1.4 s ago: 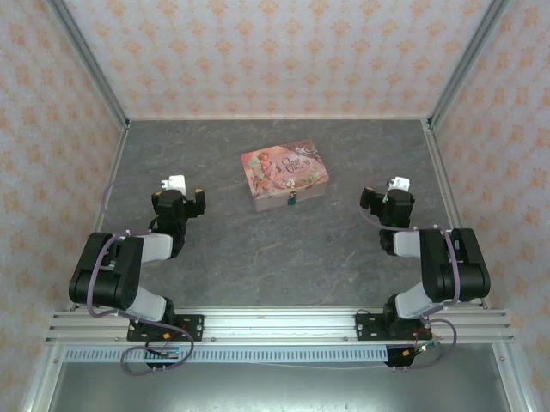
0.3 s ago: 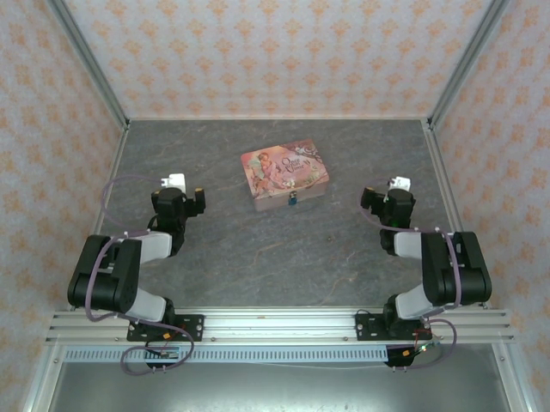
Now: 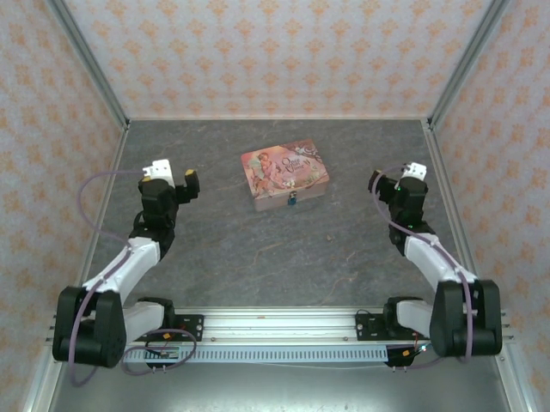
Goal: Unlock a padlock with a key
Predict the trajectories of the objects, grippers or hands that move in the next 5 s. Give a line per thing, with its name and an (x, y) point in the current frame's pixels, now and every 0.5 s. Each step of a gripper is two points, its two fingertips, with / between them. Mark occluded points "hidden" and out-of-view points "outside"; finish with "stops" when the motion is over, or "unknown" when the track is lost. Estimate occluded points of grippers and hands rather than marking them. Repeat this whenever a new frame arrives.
small silver key: (329, 239) hidden hidden hidden hidden hidden hidden hidden (317, 196) (311, 193) (309, 195)
robot's left gripper: (161, 173)/(193, 170) (203, 196)/(228, 189) (246, 214)/(270, 209) (252, 213)/(276, 207) (254, 211)/(277, 205) (253, 210)/(277, 204) (253, 211)/(276, 204) (252, 212)/(276, 205) (251, 205)/(274, 199) (292, 188)/(303, 187) (309, 193)/(316, 193)
robot's right gripper: (377, 177)/(409, 180) (356, 192)/(382, 197) (324, 242)/(344, 245) (326, 245)/(340, 248) (325, 237)/(335, 239) (327, 240)/(334, 241) (327, 240)/(332, 241) (330, 240)/(330, 240) (321, 221)/(321, 221) (314, 198)/(314, 198) (309, 202)/(309, 202)

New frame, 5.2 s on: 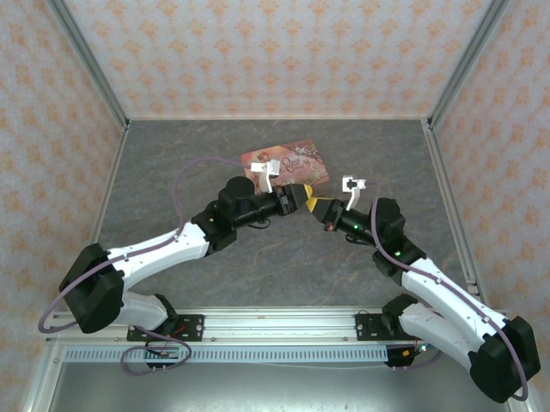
small silver key: (309, 197) (303, 192) (296, 187) (290, 184) (290, 185) (290, 186) (290, 187) (291, 190) (293, 194) (294, 197) hidden
robot's left gripper: (308, 192)/(314, 192) (309, 192)/(309, 192) (299, 186)/(299, 186) (288, 184)/(288, 184) (288, 185)/(288, 185) (288, 186)/(288, 186) (289, 186)/(289, 186) (289, 186)/(289, 186) (290, 187)/(290, 187) (263, 184)/(279, 182) (275, 170)/(296, 169)
robot's right gripper: (308, 203)/(308, 203) (307, 204)/(307, 204) (304, 200)/(311, 194) (305, 196)/(314, 185) (294, 200)/(298, 193) (291, 200)/(294, 195) (289, 200)/(292, 195) (287, 199)/(289, 196) (288, 198)/(288, 198) (304, 204)/(304, 204) (339, 218)/(339, 218)

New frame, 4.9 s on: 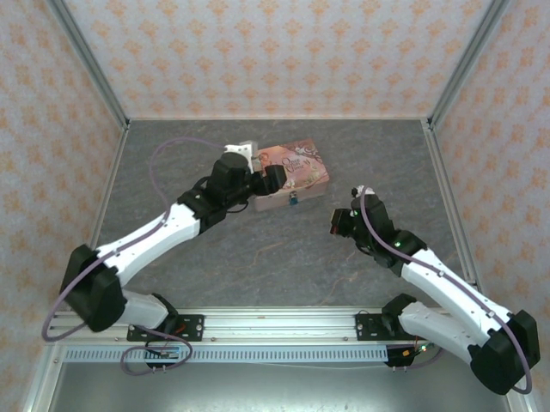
pink illustrated box: (285, 175) (285, 175) (285, 175) (283, 179) (284, 192) (290, 200) stops
small blue padlock: (292, 199) (292, 199) (292, 199) (289, 203) (278, 219) (274, 226) (274, 226) (273, 226) (274, 226) hidden hidden
robot's left gripper: (266, 173)/(287, 172) (307, 163)/(327, 165) (325, 165)/(342, 167) (323, 175)/(339, 177) (318, 201)/(334, 204) (311, 203)/(328, 206) (257, 212)/(274, 212) (252, 225)/(267, 227) (267, 230)/(281, 235) (273, 227)/(286, 231) (278, 227)/(288, 230)
robot's right gripper: (334, 216)/(334, 216) (349, 226)/(349, 226) (352, 228)/(352, 228) (355, 230)/(355, 230) (355, 230)/(355, 230) (341, 228)/(341, 228) (313, 226)/(314, 226) (306, 220)/(306, 220) stops

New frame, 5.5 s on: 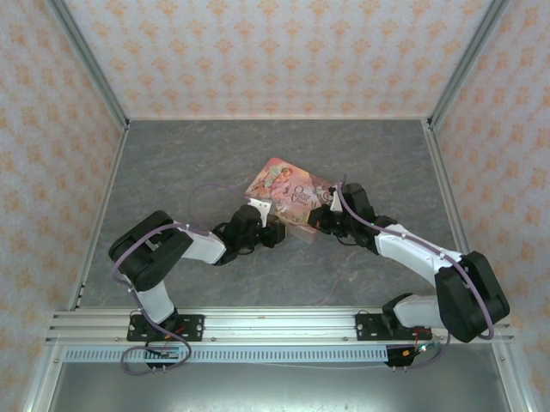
small silver key: hidden hidden hidden (297, 233) (295, 229) (293, 226) stops
robot's left gripper: (284, 228)/(290, 230) (284, 228)/(289, 229) (286, 226)/(290, 225) (288, 223)/(292, 221) (290, 220)/(295, 218) stops
robot's right gripper: (307, 220)/(307, 221) (313, 219)/(313, 219) (309, 235)/(310, 235) (300, 239)/(300, 239) (297, 235)/(297, 235) (297, 232)/(297, 232) (295, 229)/(295, 229) stops

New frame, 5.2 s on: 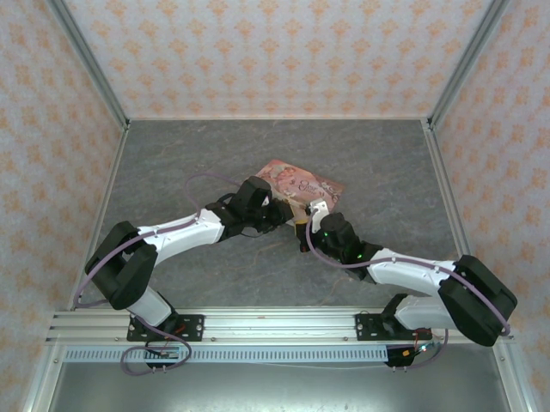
pink illustrated box: (297, 193) (296, 192) (294, 190) (291, 188) (289, 186) (287, 184) (292, 185) (300, 188) stops
small silver key: (293, 221) (295, 217) (294, 215) (294, 212) (292, 210) (289, 209) (290, 213) (295, 220) stops
robot's right gripper: (295, 225)/(295, 225) (298, 221)/(298, 221) (297, 219)/(297, 219) (297, 215)/(297, 215) (295, 212)/(295, 212) (293, 211)/(293, 210) (293, 213)/(293, 213) (297, 225)/(297, 225) stops

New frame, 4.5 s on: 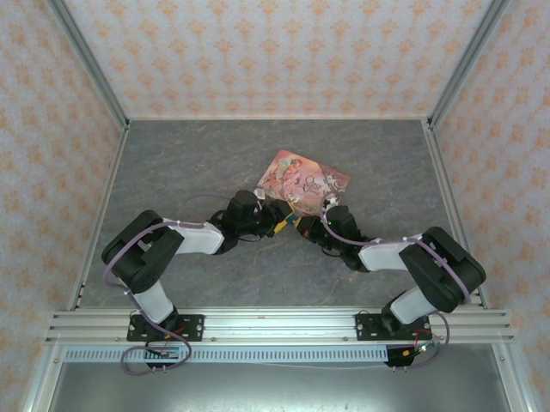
robot's left gripper: (290, 222)/(298, 212) (292, 224)/(297, 217) (294, 221)/(296, 218) (295, 220)/(296, 219) stops
robot's right gripper: (296, 225)/(296, 225) (294, 224)/(294, 224) (294, 223)/(294, 224) (297, 222)/(301, 223) (305, 212)/(321, 211) (316, 203)/(341, 198) (305, 221)/(329, 198) (302, 242)/(316, 212) (299, 241)/(305, 218) (294, 230)/(297, 220) (293, 229)/(295, 222)

